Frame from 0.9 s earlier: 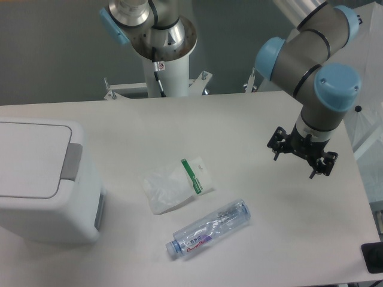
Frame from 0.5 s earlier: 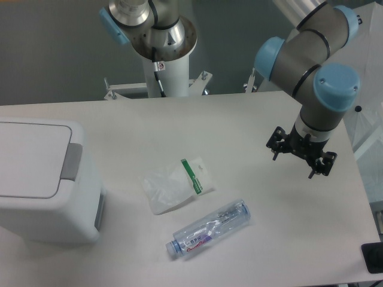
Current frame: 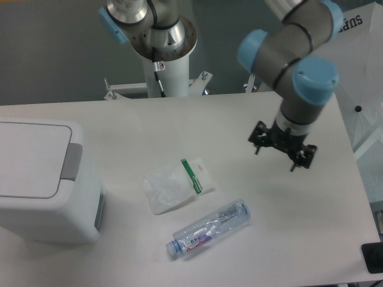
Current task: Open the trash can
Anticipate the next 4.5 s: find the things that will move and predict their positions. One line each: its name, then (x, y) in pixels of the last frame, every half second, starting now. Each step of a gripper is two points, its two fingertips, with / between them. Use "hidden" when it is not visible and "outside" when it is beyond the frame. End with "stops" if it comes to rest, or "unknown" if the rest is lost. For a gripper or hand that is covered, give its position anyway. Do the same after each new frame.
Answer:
gripper: (291, 169)/(259, 153) (253, 165)/(218, 154) (205, 167)/(165, 160) (156, 168)/(110, 159) (127, 168)/(80, 157) (120, 172)/(75, 160) (122, 177)/(77, 165) (118, 179)/(74, 166) (147, 179)/(102, 168) (239, 186)/(197, 181)

